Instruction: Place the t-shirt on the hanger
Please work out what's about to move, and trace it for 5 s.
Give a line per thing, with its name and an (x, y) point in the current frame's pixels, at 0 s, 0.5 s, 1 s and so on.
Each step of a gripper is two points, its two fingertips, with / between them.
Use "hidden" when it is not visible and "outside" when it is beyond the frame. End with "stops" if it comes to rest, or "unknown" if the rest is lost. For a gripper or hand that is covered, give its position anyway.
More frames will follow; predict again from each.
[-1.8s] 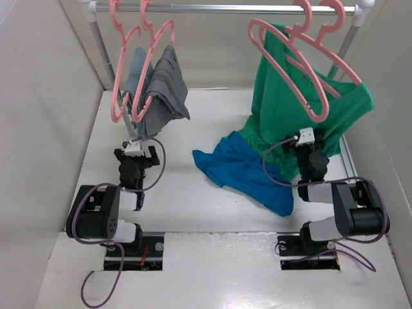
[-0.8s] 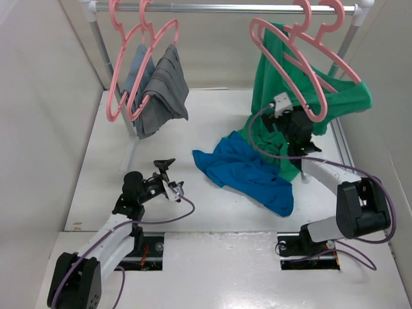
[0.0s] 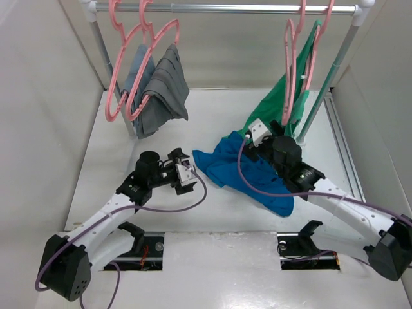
pink plastic hanger: (292, 66) (282, 61) (286, 63) (293, 62) (292, 63) (291, 64) (291, 65) (293, 64) (292, 65) (276, 92) (254, 135)
robot's left gripper: (189, 157)/(196, 181) (199, 155)/(206, 175) (200, 152)/(208, 172) (203, 148)/(212, 166) (200, 145)/(210, 162) (199, 146)/(209, 164) (198, 147)/(208, 166) (198, 147)/(208, 166) (198, 147)/(208, 166) (198, 147)/(208, 165) (202, 123)/(214, 150)
robot's right gripper: (248, 143)/(267, 127) (243, 163)/(259, 144) (247, 155)/(265, 134) (233, 175)/(242, 149) (213, 105)/(234, 74) (279, 45)/(304, 30) (286, 49)/(304, 42) (281, 65)/(292, 61) (278, 66)/(289, 61) (263, 98)/(270, 91) (244, 160)/(247, 154)

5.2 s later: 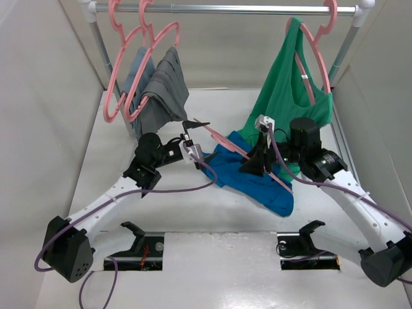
pink plastic hanger: (243, 155) (238, 159) (235, 160) (234, 159) (241, 158) (262, 157) (280, 156) (287, 162) (281, 179) (274, 186) (274, 187)
robot's left gripper: (210, 123)/(219, 151) (217, 148)/(217, 150) (219, 158)/(219, 159) (218, 158)/(218, 160) (217, 156)/(217, 161) (218, 132)/(227, 158) (244, 160)/(249, 172) (243, 165)/(244, 166) (218, 151)/(219, 152) (221, 151)/(222, 152) (223, 153)/(223, 154)
robot's right gripper: (238, 169)/(239, 162) (232, 171)/(233, 164) (224, 162)/(232, 143) (230, 164)/(234, 150) (230, 161)/(230, 160) (259, 152)/(260, 151) (280, 145)/(280, 145) (285, 152)/(286, 151) (277, 172)/(278, 172) (269, 179)/(269, 179) (268, 178)/(269, 177)

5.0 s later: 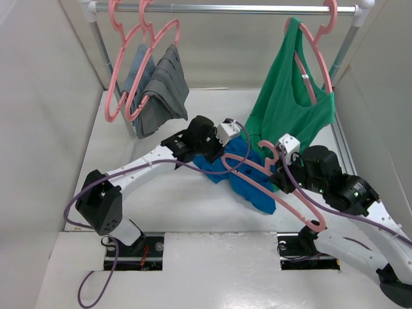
pink plastic hanger: (274, 187) (280, 179) (277, 186) (280, 182) (277, 188) (274, 190) (265, 183) (263, 177) (261, 175) (260, 178) (247, 170)
robot's left gripper: (223, 153)/(223, 154) (222, 154)/(222, 154) (222, 153)/(223, 154) (221, 152)/(222, 153) (221, 152)/(222, 153) (224, 153)/(224, 153) (234, 150)/(235, 150) (245, 164)/(246, 165) (240, 144)/(241, 169) (240, 148)/(237, 165) (232, 165)/(231, 167)
robot's right gripper: (269, 177)/(269, 177) (274, 169)/(275, 169) (272, 178)/(273, 178) (275, 174)/(276, 173) (273, 179)/(274, 179) (269, 182)/(269, 182) (260, 176)/(260, 175) (257, 165)/(258, 165) (257, 170)/(258, 169) (255, 172)/(256, 172) (250, 171)/(256, 164)

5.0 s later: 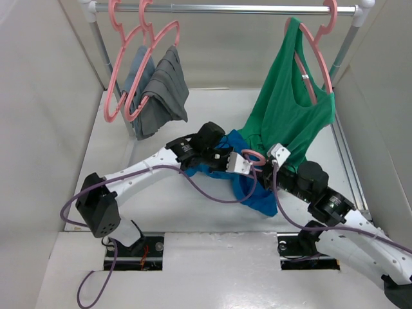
blue t-shirt: (238, 171) (224, 171) (220, 170) (219, 170) (217, 169) (217, 169) (218, 169) (223, 170) (224, 168) (221, 168) (227, 170)
pink plastic hanger: (247, 169) (223, 162) (217, 159) (215, 158) (212, 157) (212, 156) (212, 158) (214, 167) (215, 165) (214, 165) (219, 169)
robot's left gripper: (232, 165)/(231, 167) (206, 166)/(206, 167) (200, 166)/(201, 168) (201, 166)/(201, 168) (197, 164)/(198, 165) (199, 164)/(200, 166) (199, 164)/(200, 166) (192, 172)/(192, 174) (187, 166)/(188, 167) (200, 169)/(200, 171) (200, 169)/(200, 170)
robot's right gripper: (250, 171)/(256, 164) (258, 155)/(273, 148) (244, 173)/(254, 169) (237, 175)/(242, 174) (255, 175)/(257, 175) (233, 167)/(248, 164) (241, 170)/(241, 170) (271, 173)/(271, 173) (272, 168)/(272, 168) (238, 165)/(238, 165) (238, 165)/(248, 150)

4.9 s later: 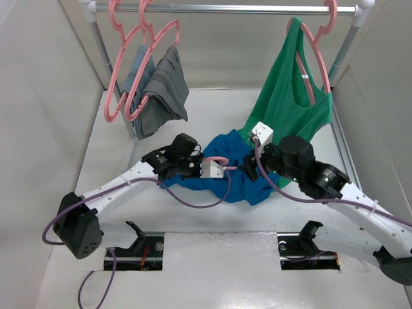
blue t-shirt: (227, 170) (230, 173) (232, 174) (243, 182) (246, 187) (243, 185) (243, 185) (243, 184) (237, 177) (235, 176) (234, 175)
pink plastic hanger: (219, 169) (222, 171) (223, 171) (239, 177) (240, 180) (236, 176) (235, 176) (234, 177) (228, 168) stops
robot's left gripper: (199, 169)/(199, 171) (203, 171)/(202, 173) (202, 171)/(202, 172) (200, 153)/(201, 160) (202, 137)/(206, 163) (216, 144)/(217, 161) (220, 148)/(220, 151) (222, 158)/(221, 160) (216, 155)/(216, 157) stops
robot's right gripper: (237, 166)/(249, 152) (226, 178)/(232, 163) (227, 173)/(227, 173) (244, 172)/(245, 172) (241, 176)/(242, 175) (233, 169)/(233, 169) (231, 169)/(231, 169) (229, 170)/(229, 170) (246, 169)/(266, 155) (259, 192)/(279, 186) (260, 185)/(267, 184)

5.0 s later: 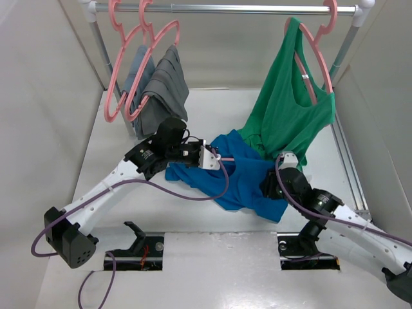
blue t-shirt: (234, 175) (233, 172) (232, 172) (233, 174) (233, 174) (232, 174) (232, 174) (239, 168) (260, 149) (270, 119) (274, 94)
pink plastic hanger: (226, 167) (225, 169) (223, 173) (224, 177) (224, 177) (223, 176) (225, 172) (235, 158) (267, 120) (280, 79) (296, 47)
robot's left gripper: (214, 154)/(214, 156) (212, 158)/(211, 160) (208, 164)/(208, 165) (207, 170)/(206, 171) (208, 170)/(207, 172) (210, 169)/(209, 170) (215, 164)/(214, 166) (220, 138)/(219, 166) (204, 105)/(220, 134) (203, 109)/(219, 137) (201, 113)/(217, 141)
robot's right gripper: (260, 185)/(267, 184) (271, 179)/(271, 179) (280, 180)/(280, 180) (274, 182)/(292, 182) (239, 180)/(255, 164) (226, 185)/(235, 168) (226, 177)/(230, 170) (234, 171)/(235, 171) (272, 130)/(273, 129) (291, 82)/(292, 81) (302, 60)/(304, 59)

